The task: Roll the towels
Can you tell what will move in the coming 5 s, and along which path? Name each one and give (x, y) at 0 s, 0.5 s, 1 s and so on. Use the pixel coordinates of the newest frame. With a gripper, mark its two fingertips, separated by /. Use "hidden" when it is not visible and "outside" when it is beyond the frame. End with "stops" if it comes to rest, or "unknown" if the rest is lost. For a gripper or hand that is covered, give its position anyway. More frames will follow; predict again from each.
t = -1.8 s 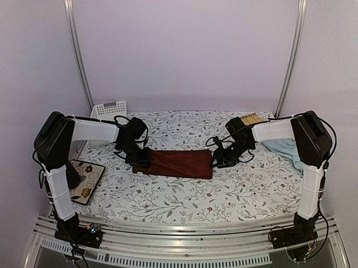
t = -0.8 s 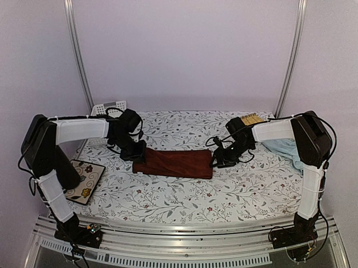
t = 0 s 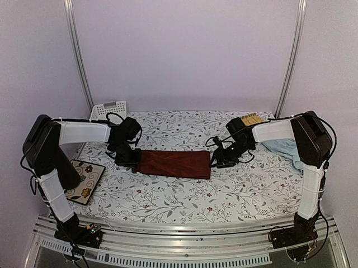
robot's left gripper: (136, 167)/(136, 167) (130, 170)/(139, 170) (138, 154)/(144, 154) (137, 156)/(141, 155) (140, 156)/(143, 156) (141, 156)/(141, 156) (136, 149)/(137, 149) (133, 154)/(137, 154) (128, 150)/(138, 149) (135, 165)/(142, 165) (135, 169)/(142, 169)

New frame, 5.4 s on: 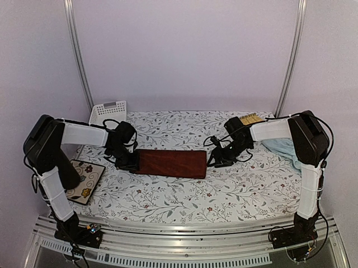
robot's left gripper: (136, 170)/(139, 170) (136, 169)/(136, 169) (133, 166)/(133, 166) (133, 167)/(133, 167) (130, 170)/(130, 170) (126, 171)/(133, 171) (123, 156)/(134, 156) (138, 154)/(147, 154) (138, 159)/(146, 160) (135, 159)/(146, 160) (130, 152)/(141, 153)
robot's right gripper: (208, 166)/(215, 167) (208, 166)/(215, 167) (207, 166)/(215, 167) (207, 166)/(215, 167) (207, 166)/(215, 167) (207, 167)/(214, 167) (202, 170)/(209, 170) (199, 172)/(206, 174) (198, 173)/(204, 176) (195, 171)/(202, 175) (198, 173)/(200, 174)

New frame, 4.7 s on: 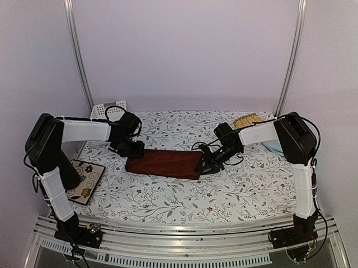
dark red towel: (164, 164) (165, 164) (172, 163) (180, 161) (182, 161) stops
robot's left gripper: (132, 155)/(143, 156) (130, 152)/(141, 153) (128, 154)/(140, 155) (128, 154)/(140, 155) (128, 154)/(141, 155) (141, 149)/(154, 151) (146, 155)/(154, 156) (145, 166)/(148, 166) (150, 172)/(151, 172) (150, 177)/(152, 177) (169, 189)/(171, 189)
robot's right gripper: (196, 172)/(200, 174) (199, 174)/(200, 174) (205, 172)/(206, 172) (220, 162)/(222, 162) (229, 159)/(239, 158) (222, 165)/(232, 164) (219, 168)/(229, 166) (218, 163)/(228, 161) (216, 158)/(225, 156) (217, 158)/(227, 155) (225, 162)/(236, 158)

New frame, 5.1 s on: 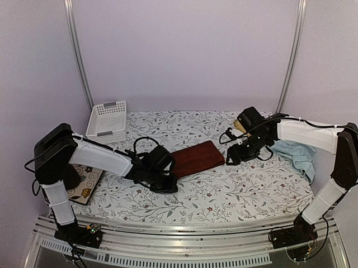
dark red towel: (185, 162) (185, 162) (185, 162) (185, 162) (185, 162) (185, 162) (183, 164) (180, 169) (181, 176) (187, 176) (187, 176)
robot's left gripper: (175, 190)/(177, 190) (182, 189)/(188, 189) (154, 155)/(163, 154) (149, 160)/(158, 160) (146, 160)/(155, 160) (144, 163)/(152, 164) (148, 166)/(149, 166) (144, 179)/(145, 179) (154, 196)/(156, 195) (174, 204)/(177, 204) (163, 204)/(181, 202)
robot's right gripper: (227, 163)/(238, 160) (224, 163)/(236, 161) (218, 158)/(229, 160) (216, 161)/(227, 163) (216, 161)/(227, 163) (217, 162)/(228, 164) (218, 163)/(229, 165) (213, 161)/(224, 164) (206, 159)/(216, 163) (194, 146)/(202, 150) (208, 150)/(221, 150)

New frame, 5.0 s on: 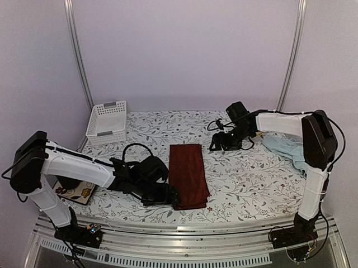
robot's left gripper: (162, 202)/(181, 202) (161, 191)/(178, 204) (169, 195)/(176, 218) (176, 202)/(178, 216) (178, 202)/(180, 215) (181, 209)/(181, 212) (179, 201)/(181, 210) (176, 204)/(177, 214) (175, 200)/(178, 211) (177, 201)/(179, 213) (178, 202)/(179, 214)
robot's right gripper: (210, 149)/(223, 149) (221, 160)/(236, 147) (222, 183)/(229, 159) (219, 187)/(225, 161) (221, 187)/(225, 160) (222, 191)/(224, 163) (220, 194)/(221, 166) (220, 195)/(221, 168) (220, 197)/(220, 170) stops

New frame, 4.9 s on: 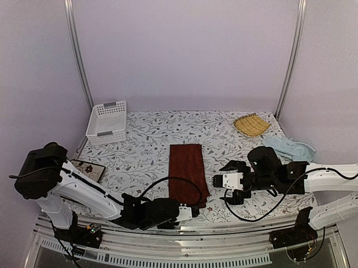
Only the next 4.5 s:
robot's left gripper: (178, 202)/(179, 214) (180, 205)/(181, 211) (180, 204)/(180, 204) (179, 203)/(179, 203) (180, 197)/(180, 197) (180, 193)/(180, 193) (178, 194)/(178, 194) (175, 198)/(175, 198) (171, 187)/(172, 193) (161, 168)/(166, 180)
robot's right gripper: (220, 198)/(220, 171) (220, 198)/(220, 171) (221, 196)/(221, 169) (220, 203)/(218, 176) (211, 216)/(204, 191) (201, 212)/(197, 189) (196, 209)/(194, 194) (194, 199)/(193, 198) (191, 196)/(191, 195) (191, 194)/(191, 193)

